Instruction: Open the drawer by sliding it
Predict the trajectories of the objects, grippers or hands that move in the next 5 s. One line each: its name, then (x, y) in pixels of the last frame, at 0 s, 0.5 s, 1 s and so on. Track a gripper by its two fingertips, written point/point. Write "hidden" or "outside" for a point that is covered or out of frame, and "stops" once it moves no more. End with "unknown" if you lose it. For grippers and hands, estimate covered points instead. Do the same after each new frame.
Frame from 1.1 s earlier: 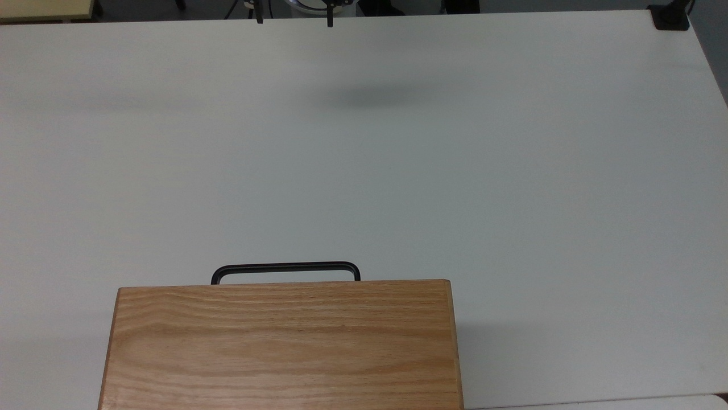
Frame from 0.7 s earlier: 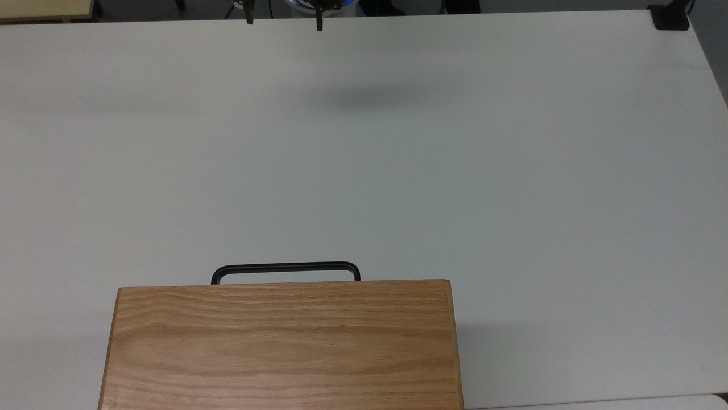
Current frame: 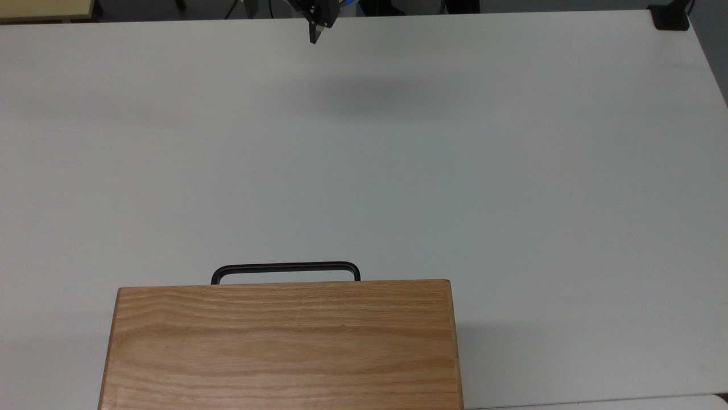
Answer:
wooden drawer with black handle: (286, 360) (286, 360) (286, 360) (286, 360) (286, 360) (286, 360) (286, 360) (287, 329) (284, 259) (279, 223) (278, 220)
gripper: (258, 17)/(314, 39) (273, 31)/(304, 69) (295, 107)/(305, 143) (303, 189)/(304, 215) (299, 248)/(296, 261) (296, 273)/(293, 281) (296, 279)/(294, 283) (297, 246)/(295, 249) (294, 176)/(292, 178) (284, 144)/(281, 147) (261, 112)/(248, 126)

